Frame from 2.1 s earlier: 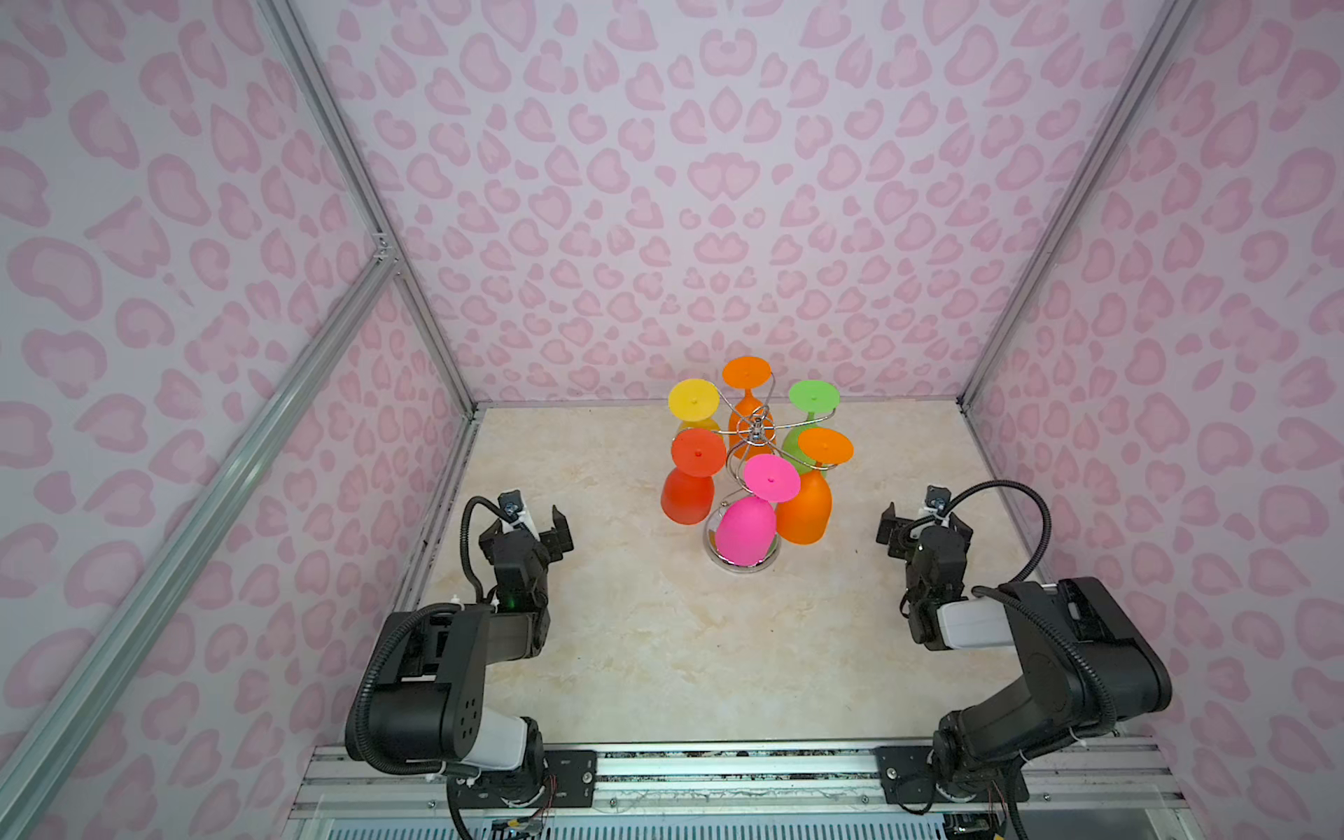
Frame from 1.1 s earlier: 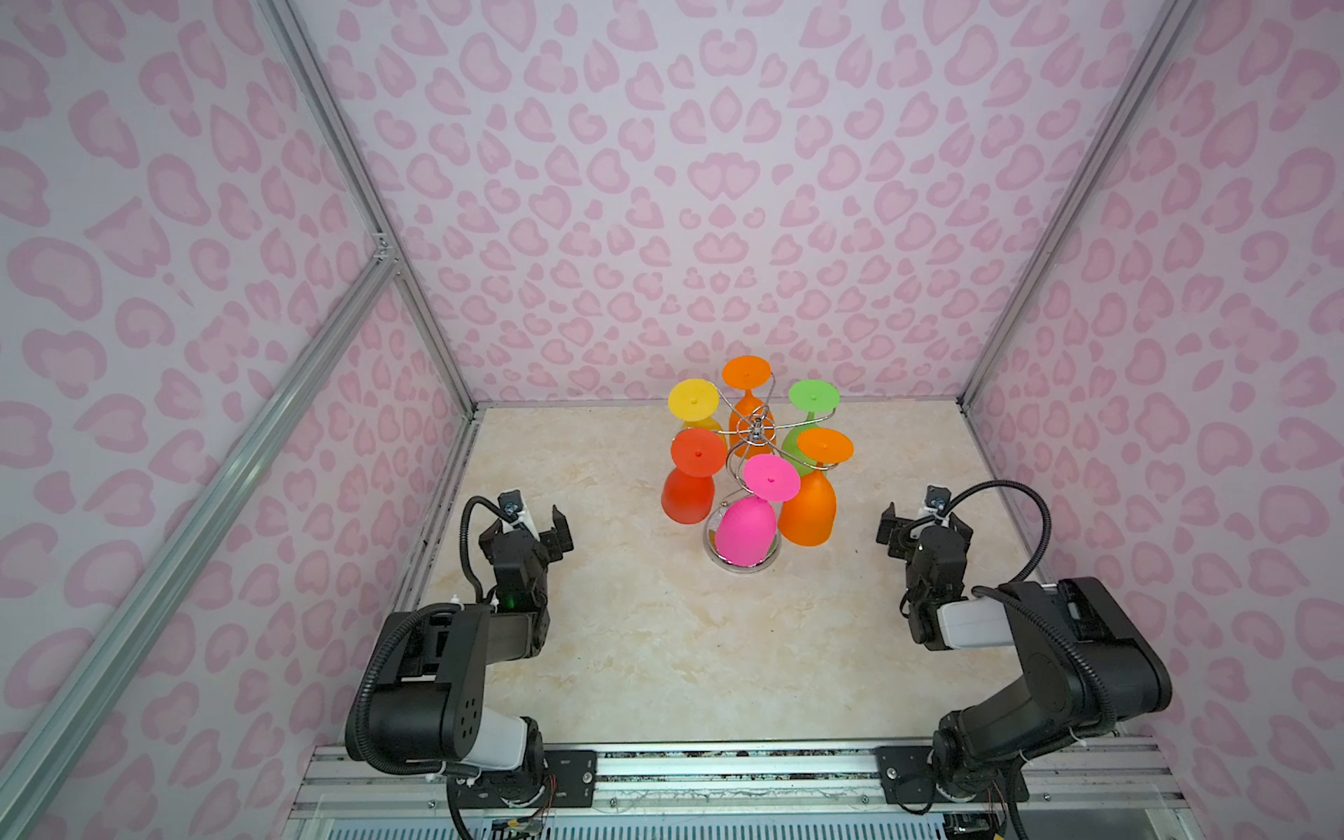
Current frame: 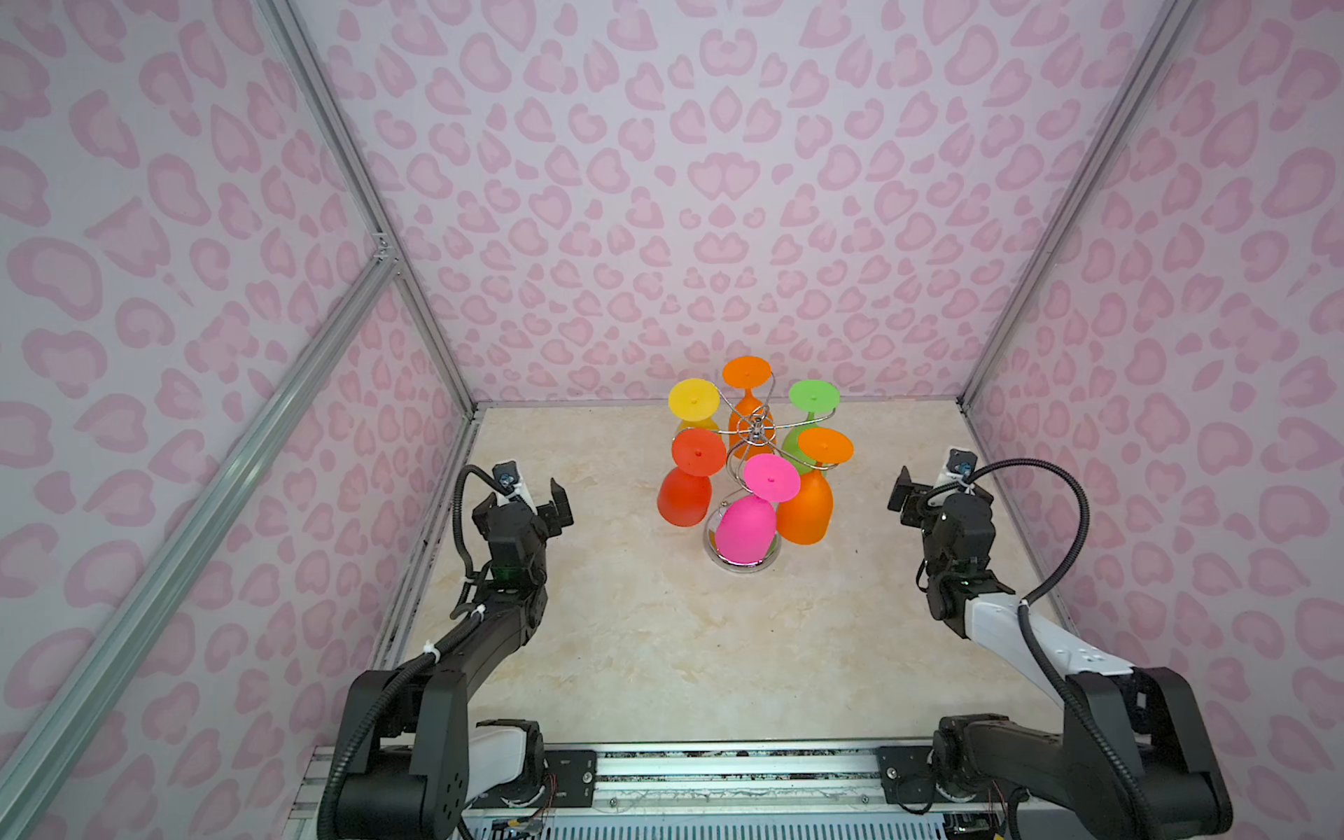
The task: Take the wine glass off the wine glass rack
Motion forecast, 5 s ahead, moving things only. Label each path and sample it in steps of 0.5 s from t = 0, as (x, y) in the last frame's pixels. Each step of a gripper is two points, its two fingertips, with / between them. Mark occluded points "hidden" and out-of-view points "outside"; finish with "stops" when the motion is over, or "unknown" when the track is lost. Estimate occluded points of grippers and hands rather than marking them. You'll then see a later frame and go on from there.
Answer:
robot's left gripper: (495, 493)/(551, 481) (515, 441)/(565, 430) (553, 444)/(596, 439) (555, 447)/(597, 442) stops
robot's right gripper: (906, 468)/(962, 479) (914, 379)/(947, 399) (839, 359)/(848, 374) (826, 371)/(835, 386) (826, 376)/(833, 386) (823, 380)/(828, 388) (816, 384)/(820, 389) (815, 387)/(815, 387) (816, 382)/(816, 382) (831, 373)/(831, 373) (839, 383)/(839, 383)

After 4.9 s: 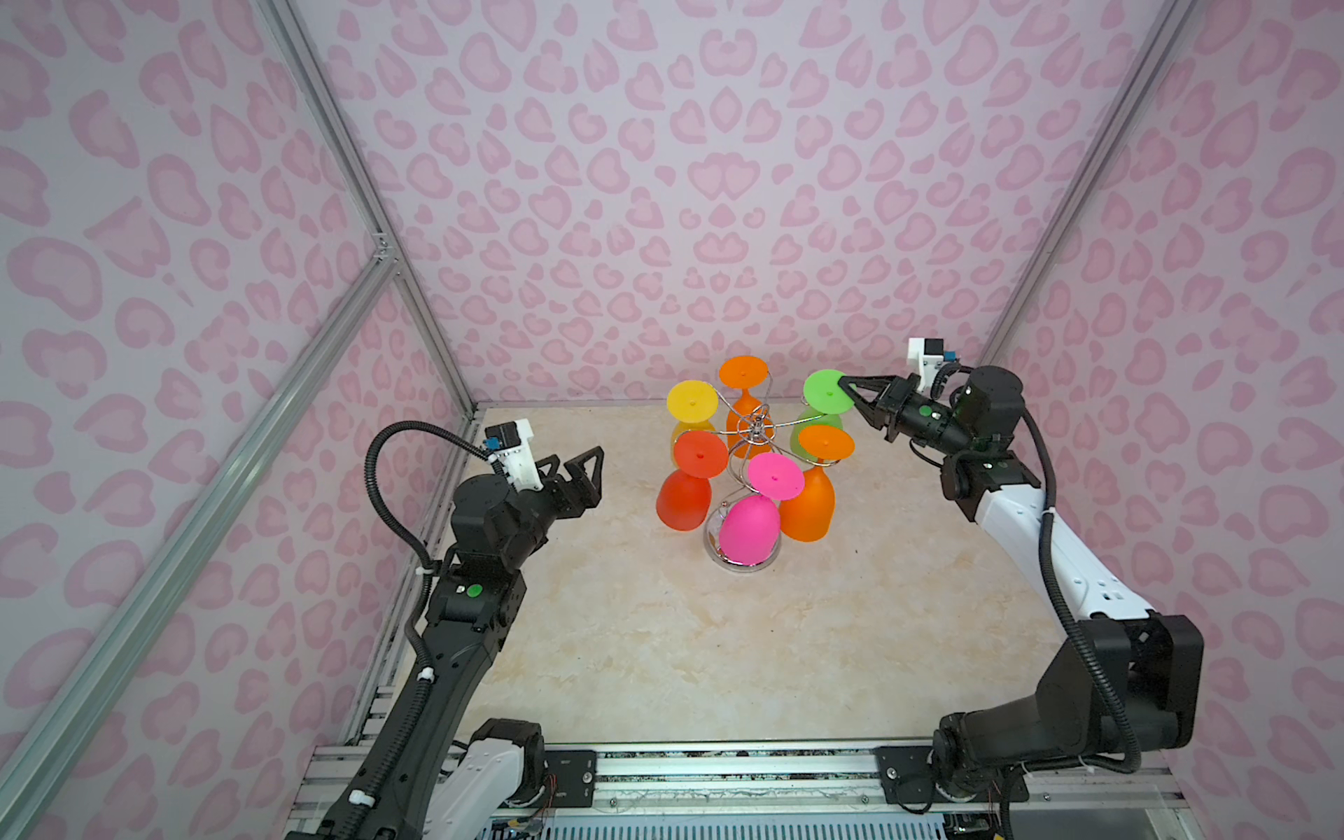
green wine glass: (819, 424) (801, 419) (797, 405) (833, 374) (854, 316) (777, 331) (728, 352) (707, 358) (697, 365) (706, 378) (755, 427)
robot's left gripper: (558, 457)/(600, 451) (557, 457)/(599, 450) (556, 457)/(598, 451) (562, 455)/(603, 450) (595, 405)/(625, 414) (647, 376)/(657, 398) (666, 369)/(660, 389) (683, 376)/(678, 391) (680, 386)/(679, 388) (682, 398)/(682, 400) (730, 452)/(730, 455)
robot's right gripper: (839, 381)/(839, 382) (822, 389)/(822, 389) (810, 365)/(810, 365) (856, 338)/(856, 338) (924, 283)/(924, 283) (824, 309)/(823, 309) (792, 326)/(791, 326) (778, 318)/(777, 318) (778, 314)/(776, 314) (827, 291)/(802, 298) (892, 303)/(875, 314)

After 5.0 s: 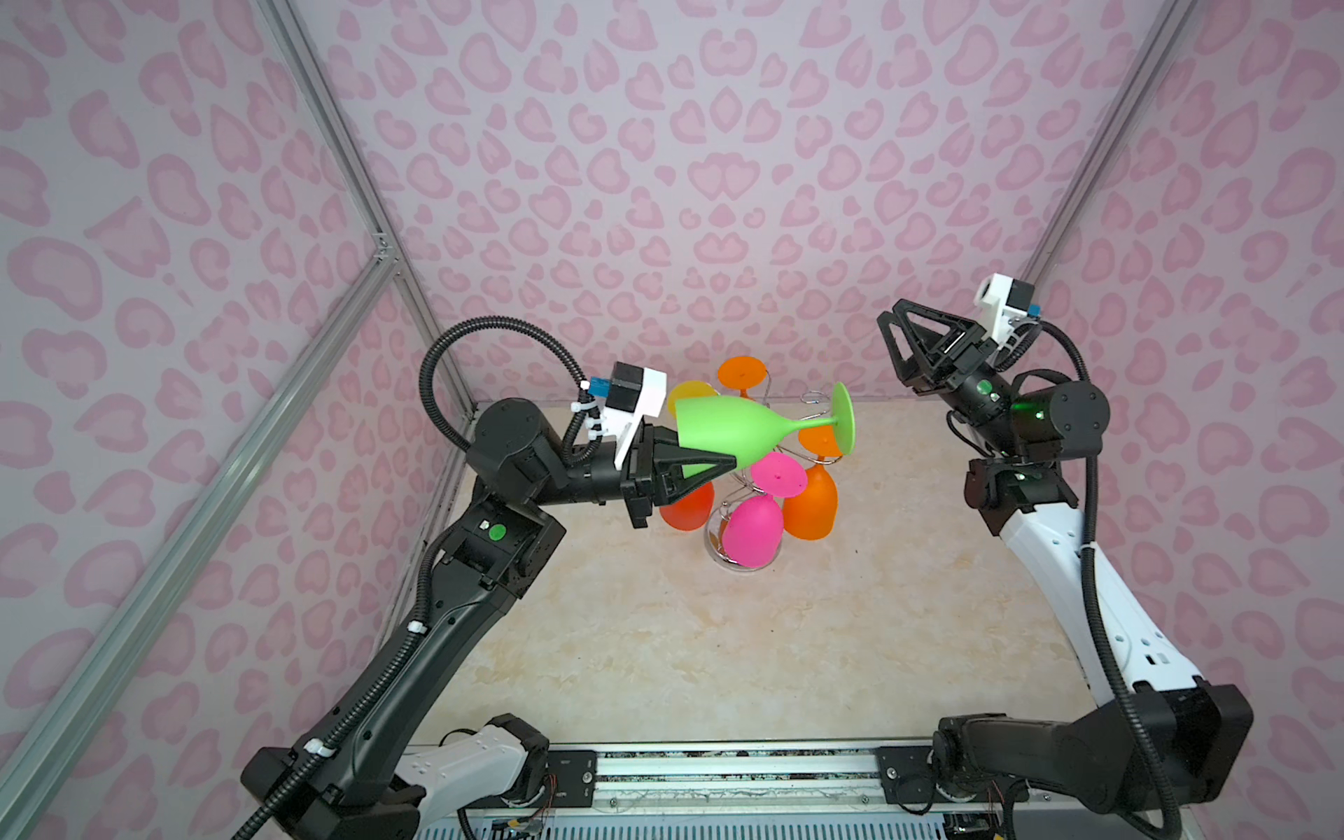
green wine glass: (758, 430) (819, 542) (832, 592) (819, 609) (809, 617) stops
robot's left gripper: (734, 458)/(734, 461) (797, 562)/(798, 566) (814, 612)/(814, 615) (822, 631)/(823, 634) (815, 640)/(815, 642) (815, 627)/(820, 649) (827, 590)/(839, 635) (814, 504)/(836, 556) (613, 415)/(661, 440) (595, 427)/(638, 438) (598, 429)/(641, 440)
robot's right gripper: (896, 305)/(881, 316) (937, 367)/(942, 386) (928, 390)/(936, 410) (919, 405)/(927, 426) (917, 407)/(924, 428) (916, 407)/(923, 428) (915, 409)/(921, 430) (907, 408)/(912, 428) (858, 413)/(867, 429) (829, 422)/(838, 435) (829, 427)/(834, 435)

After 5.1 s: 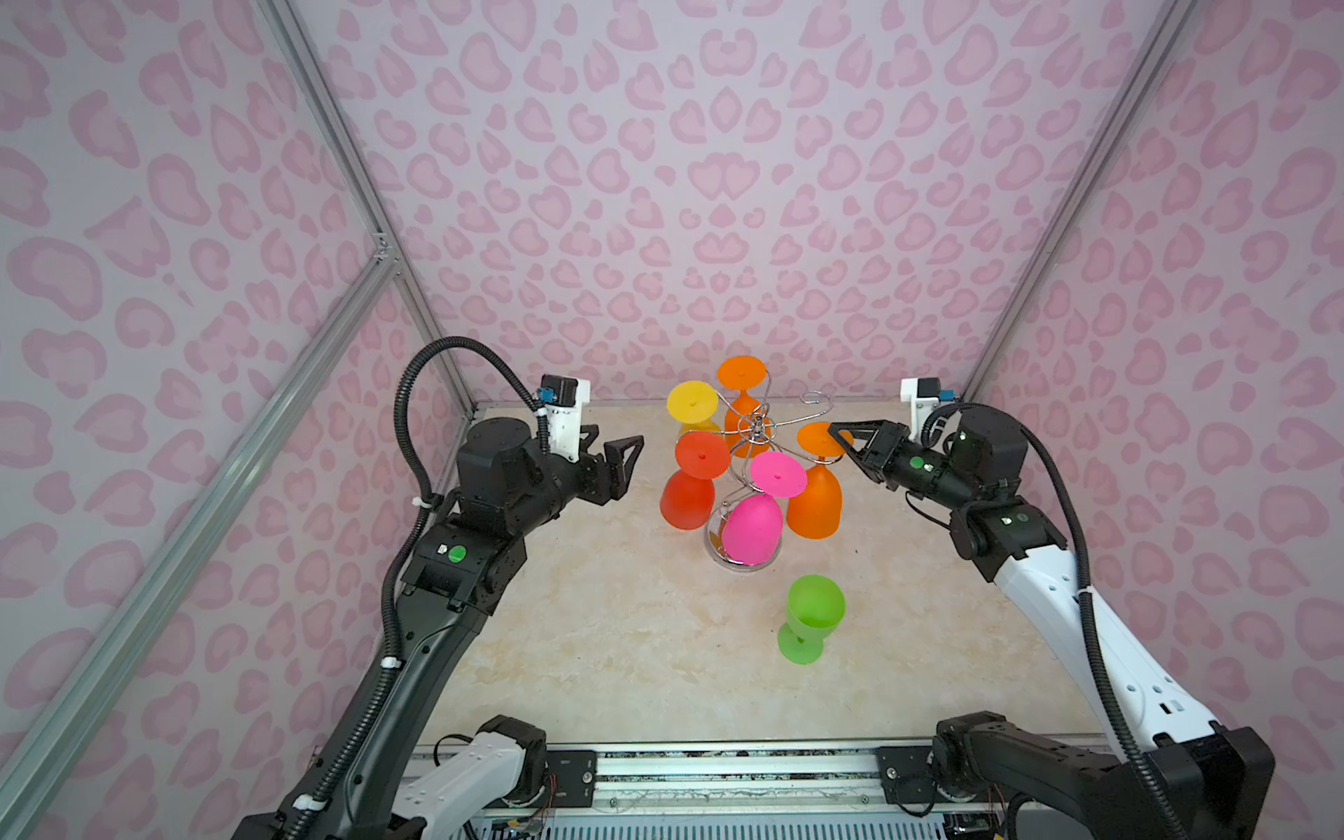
orange wine glass: (817, 485) (821, 476) (824, 467) (827, 461) (827, 467) (818, 472) (807, 470) (812, 458) (826, 446) (882, 434) (906, 388)
robot's left gripper: (599, 429)/(641, 440) (600, 430)/(642, 440) (602, 432)/(643, 443) (605, 434)/(645, 445) (608, 433)/(648, 444) (611, 432)/(651, 443) (613, 437)/(652, 449) (614, 441)/(653, 453) (615, 442)/(654, 454) (615, 440)/(654, 451) (641, 401)/(672, 420)
robot's right gripper: (829, 428)/(834, 434) (832, 428)/(833, 430) (837, 421)/(837, 421) (846, 423)/(846, 423) (848, 428)/(848, 428) (835, 436)/(835, 436) (820, 430)/(820, 430) (817, 417)/(817, 418) (843, 406)/(843, 407) (908, 408)/(908, 408) (963, 354)/(963, 355)

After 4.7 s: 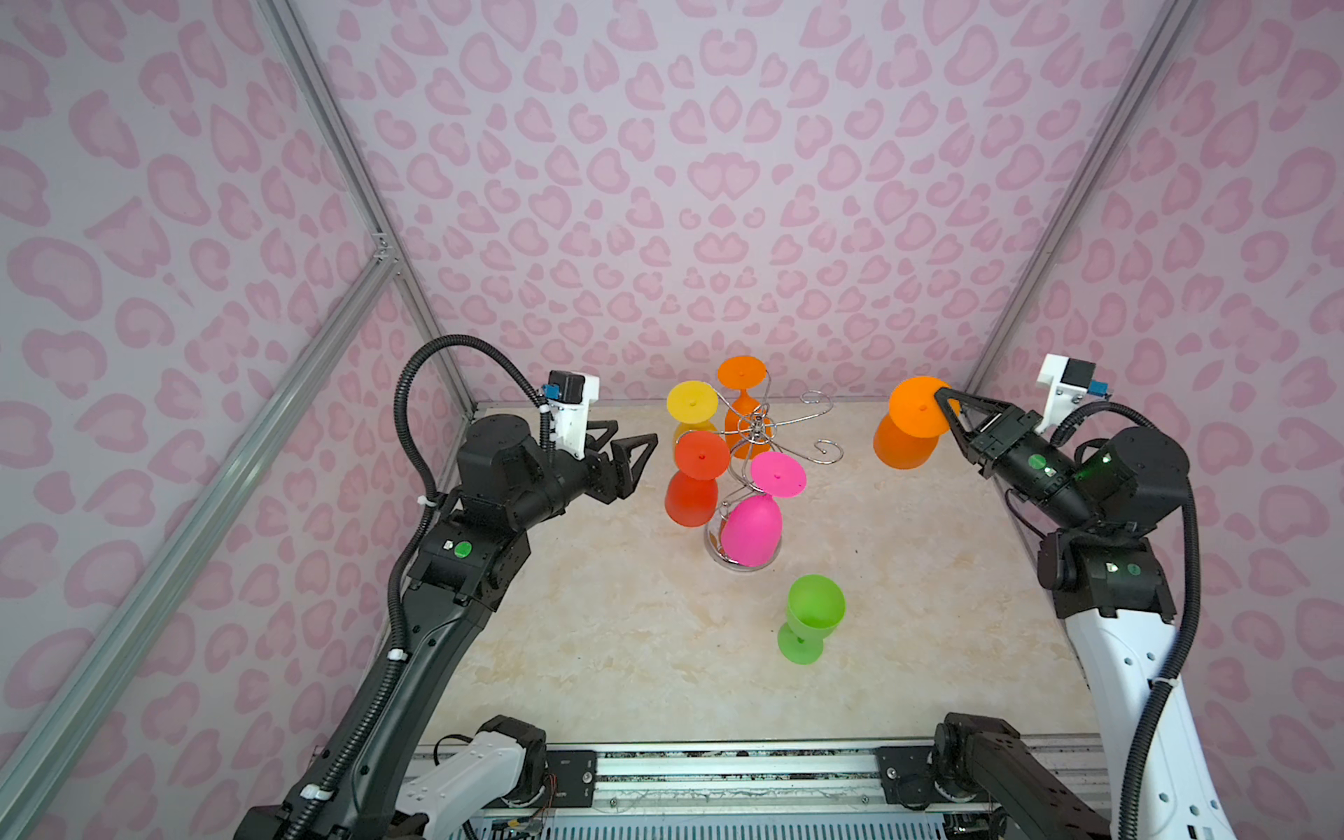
orange wine glass: (911, 426) (903, 363) (805, 351) (761, 346) (740, 346) (731, 345) (730, 348) (730, 357) (724, 415) (694, 516) (689, 561)
robot's left gripper: (619, 425)/(656, 438) (661, 389)/(686, 409) (693, 374)/(701, 393) (700, 371)/(703, 387) (702, 369)/(703, 386) (700, 366)/(695, 379) (696, 371)/(694, 374) (693, 384)/(692, 385) (692, 437)/(692, 440) (675, 544)/(676, 547) (680, 594)/(681, 597)
robot's right gripper: (938, 392)/(938, 392) (944, 336)/(944, 336) (832, 320)/(832, 320) (816, 318)/(816, 318) (795, 322)/(794, 322) (807, 304)/(807, 304) (813, 299)/(812, 300) (858, 287)/(831, 295) (890, 321)/(879, 330) (910, 359)/(910, 371) (902, 377)/(904, 390)

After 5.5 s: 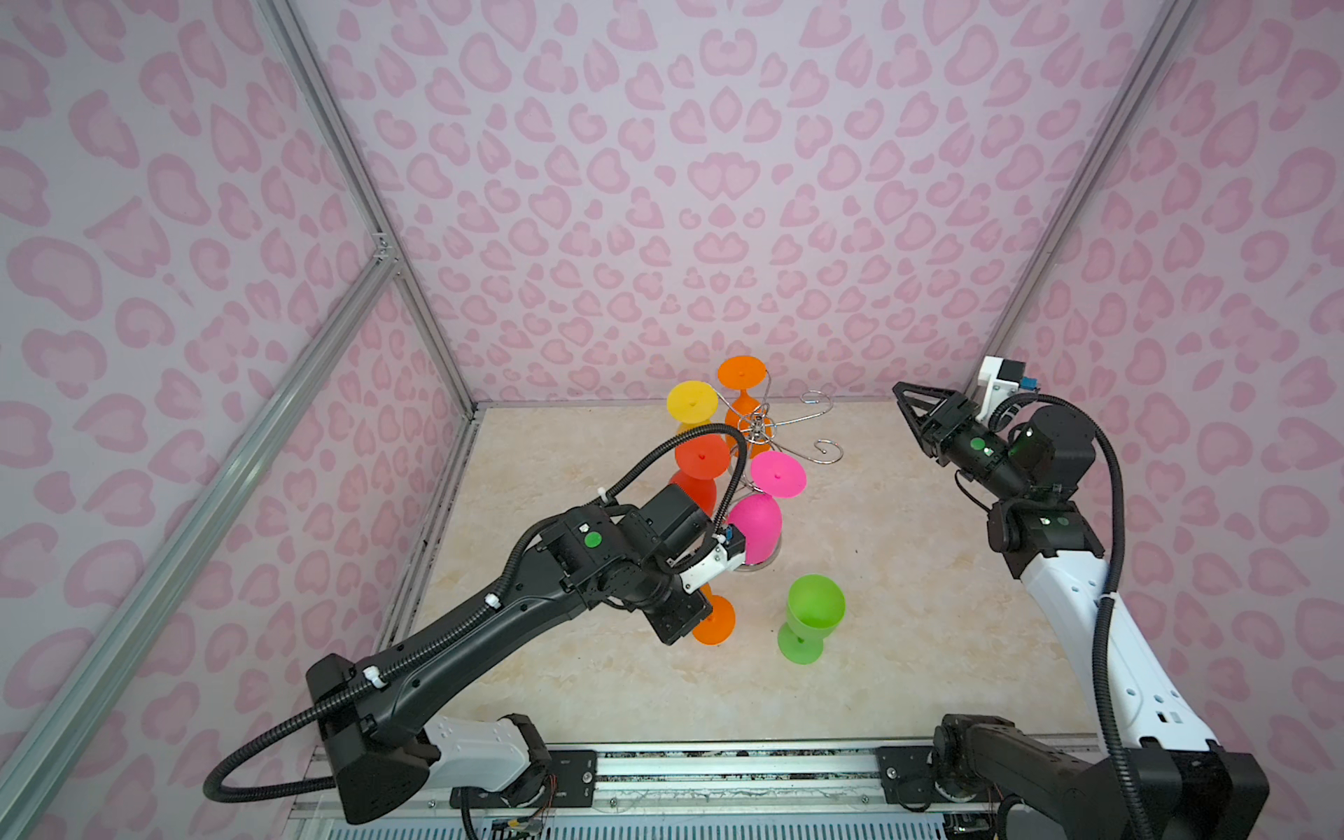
orange wine glass: (691, 590) (689, 598) (691, 609) (701, 613) (709, 618) (716, 623) stops
robot's left gripper: (697, 616)/(699, 618) (697, 625)/(698, 627) (693, 635)/(694, 637) (698, 637)/(699, 640) (720, 635)/(722, 638) (724, 642)/(727, 650) (725, 612)/(740, 646) (705, 531)/(735, 571) (609, 448)/(658, 459) (613, 430)/(656, 434) (611, 428)/(653, 432)
robot's right gripper: (896, 386)/(899, 399) (894, 395)/(897, 408) (896, 399)/(900, 412) (896, 404)/(900, 416) (896, 410)/(900, 422) (898, 413)/(902, 425) (898, 413)/(902, 426) (902, 415)/(906, 426) (858, 458)/(866, 467) (806, 467)/(815, 475) (785, 458)/(792, 466)

